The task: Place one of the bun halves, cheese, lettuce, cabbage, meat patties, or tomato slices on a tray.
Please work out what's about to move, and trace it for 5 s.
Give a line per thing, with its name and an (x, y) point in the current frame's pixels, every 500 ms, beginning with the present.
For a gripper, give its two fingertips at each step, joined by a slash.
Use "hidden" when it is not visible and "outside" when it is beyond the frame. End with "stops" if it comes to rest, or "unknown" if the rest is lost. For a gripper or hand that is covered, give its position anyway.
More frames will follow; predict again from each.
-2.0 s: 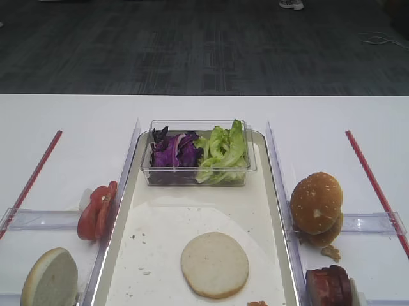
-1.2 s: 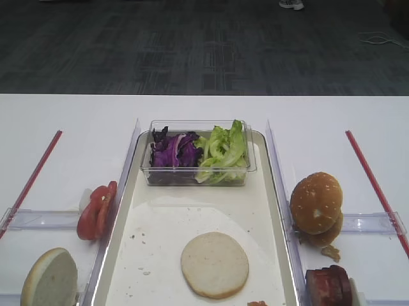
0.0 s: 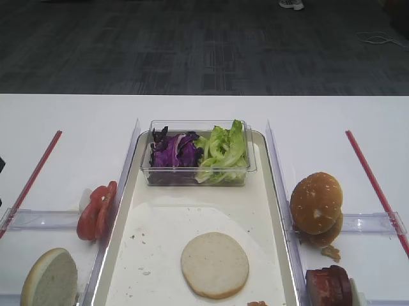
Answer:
robot's left gripper: outside outside/(8, 171) outside/(25, 155) (3, 156)/(35, 154) (61, 159)/(93, 159) (96, 183)/(125, 184) (101, 198)/(128, 198) (107, 201)/(133, 201) (110, 199)/(132, 199) (104, 211)/(125, 212) (105, 210)/(117, 211)

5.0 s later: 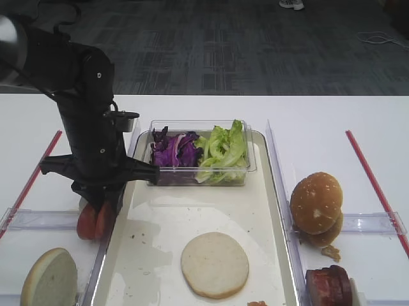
red tomato slice: (105, 210) (104, 209) (104, 192) (104, 174) (115, 174) (146, 192) (182, 204) (202, 215) (209, 231) (217, 248) (221, 259)
robot's left gripper: (105, 210)/(117, 211) (107, 209)/(111, 209) (104, 188)/(105, 188) (99, 158)/(99, 158) (114, 171)/(114, 171) (157, 194)/(158, 193) (187, 197)/(187, 197) (210, 208)/(210, 208) (227, 241)/(228, 241) (228, 250)/(228, 250) (228, 253)/(228, 253)

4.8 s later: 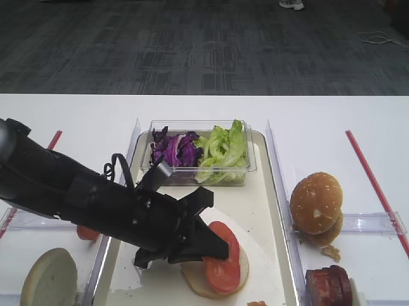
red tomato slice: (222, 258) (219, 260) (216, 262) (214, 263) (211, 265) stops
robot's left gripper: (227, 254)/(228, 254) (227, 253)/(228, 252) (222, 258)/(233, 247) (218, 264)/(235, 250) (212, 265)/(230, 253) (196, 250)/(213, 237) (178, 240)/(195, 226) (169, 222)/(188, 212) (134, 202)/(153, 196) (75, 210)/(97, 212) (52, 206)/(75, 210)

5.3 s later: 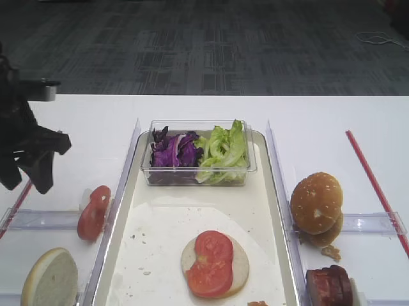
robot's left gripper: (21, 190)/(45, 192) outside/(12, 174) outside outside outside outside outside outside stops

